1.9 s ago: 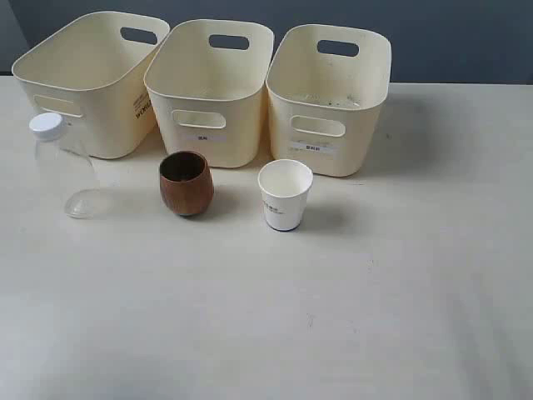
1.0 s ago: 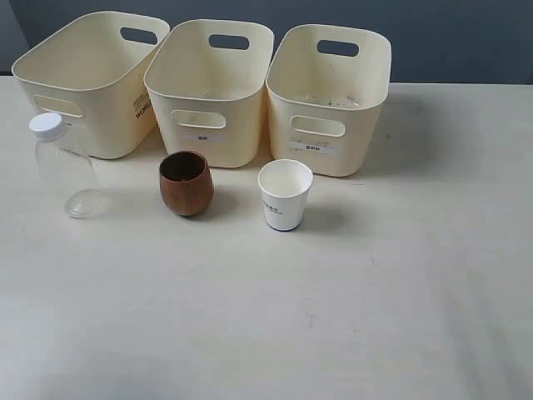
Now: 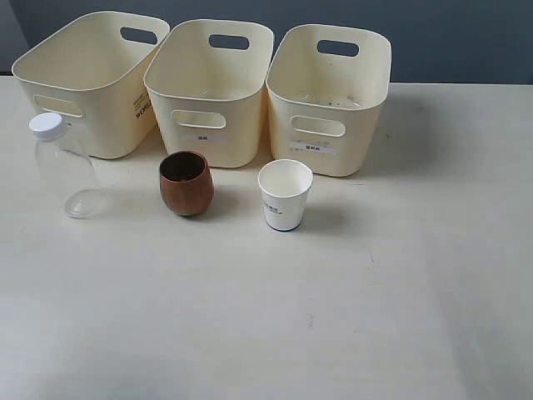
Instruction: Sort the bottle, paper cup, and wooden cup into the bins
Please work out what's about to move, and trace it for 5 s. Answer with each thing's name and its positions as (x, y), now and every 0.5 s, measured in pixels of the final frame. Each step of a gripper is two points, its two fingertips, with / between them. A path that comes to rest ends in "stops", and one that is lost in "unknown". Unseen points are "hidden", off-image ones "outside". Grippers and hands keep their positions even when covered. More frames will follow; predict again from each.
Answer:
white paper cup: (285, 194) (285, 194) (285, 194) (285, 194) (285, 194) (285, 194) (285, 194) (285, 194) (285, 196) (280, 183) (201, 32)
robot's right gripper: outside outside outside outside (375, 19)/outside (270, 177)/(281, 132) (266, 200)/(274, 159) (267, 221)/(274, 182) (274, 221)/(279, 193) (271, 195)/(271, 194) outside

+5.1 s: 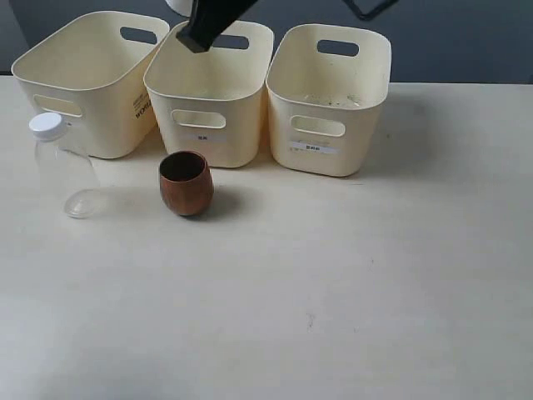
white paper cup: (185, 2) (204, 43) (222, 68) (220, 82) (206, 116) (202, 124) hidden hidden hidden hidden hidden
brown wooden cup: (187, 183) (187, 183) (187, 183) (187, 183) (187, 183) (187, 183) (187, 183) (187, 183) (185, 182) (147, 120) (109, 58)
robot's right gripper: outside (189, 49)/(189, 48) (207, 80)/(207, 79) (209, 97)/(216, 86) (200, 91)/(210, 76) (143, 67)/(151, 43) (167, 184)/(175, 156) (170, 206)/(176, 178) (177, 204)/(179, 199) (92, 82)/(94, 76) (57, 18)/(60, 12)

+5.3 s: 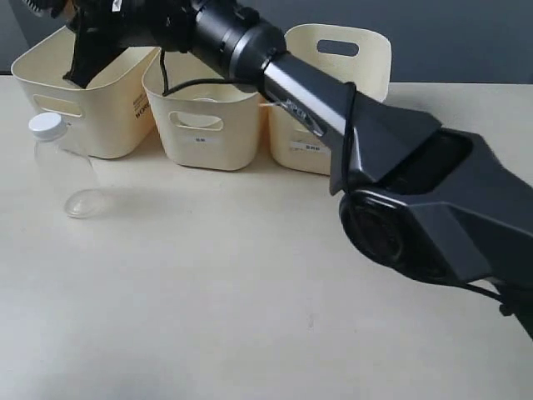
brown wooden cup: (86, 21) (92, 41) (98, 61) (100, 72) (101, 76) (101, 79) hidden hidden hidden hidden hidden
robot's right gripper: (70, 27)/(72, 22) (87, 66)/(89, 61) (86, 70)/(91, 59) (84, 71)/(92, 55) (75, 67)/(83, 51) (14, 52)/(35, 20) (48, 139)/(68, 98) (24, 138)/(45, 97) (29, 144)/(53, 103) (27, 140)/(52, 100) (30, 139)/(56, 101)

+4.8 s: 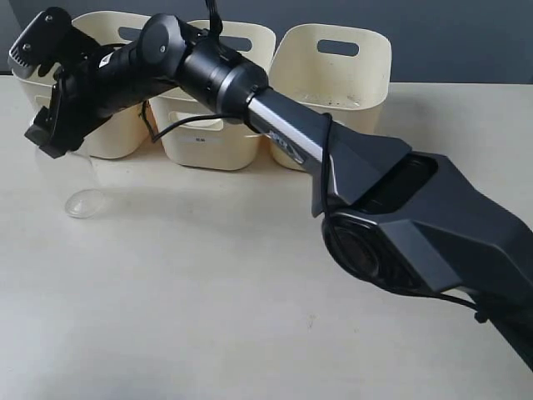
clear plastic bottle with white cap: (67, 167) (68, 165) (62, 149) (65, 107) (103, 51) (155, 14) (261, 50) (317, 36) (310, 64) (314, 84) (313, 95)
robot's right gripper: (29, 138)/(55, 99) (33, 143)/(58, 106) (37, 142)/(55, 115) outside/(16, 12) outside outside (221, 17)/outside outside (291, 36)/(316, 18) (300, 45)/(326, 33) (301, 59)/(325, 47)

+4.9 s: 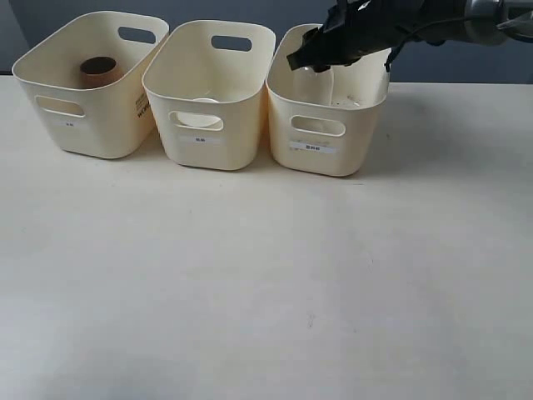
clear plastic bottle with white cap: (313, 94) (313, 100) (310, 104) stops
robot's right gripper: (300, 58)/(325, 46) (300, 67)/(324, 54) (296, 75)/(323, 61) (296, 42)/(326, 27) outside (406, 11)/outside (459, 30)/(504, 13) (468, 21)/(514, 11) outside outside outside

